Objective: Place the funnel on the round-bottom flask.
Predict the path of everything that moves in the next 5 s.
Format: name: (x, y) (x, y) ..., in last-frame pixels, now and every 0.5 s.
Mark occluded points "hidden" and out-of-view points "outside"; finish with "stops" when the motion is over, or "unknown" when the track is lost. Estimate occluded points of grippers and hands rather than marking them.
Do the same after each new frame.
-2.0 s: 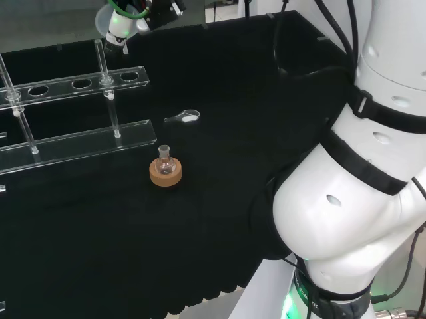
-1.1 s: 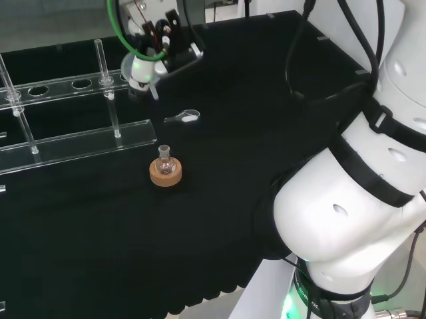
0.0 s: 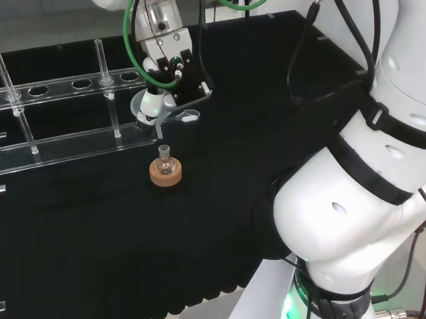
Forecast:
translucent plastic funnel: (152, 112) (154, 118) (156, 120) (159, 120) (156, 121) (152, 117) (152, 114) (154, 115) (164, 114) (145, 118) (152, 116)
robot's hand: (155, 120) (156, 126) (159, 130) (160, 124) (160, 126) (153, 126) (153, 122) (156, 124) (165, 123) (147, 127) (155, 125)

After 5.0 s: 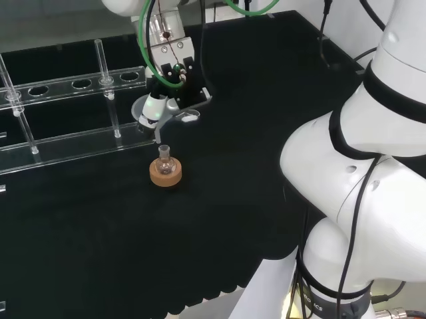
translucent plastic funnel: (152, 116) (154, 118) (155, 122) (156, 125) (159, 128) (160, 134) stops
robot's hand: (155, 125) (155, 127) (157, 130) (157, 132) (160, 135) (162, 142) (155, 143) (154, 142) (151, 142) (152, 144) (151, 137)

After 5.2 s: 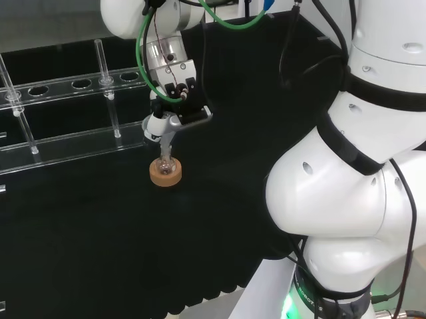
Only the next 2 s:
robot's hand: (150, 134) (149, 137) (143, 135) stops

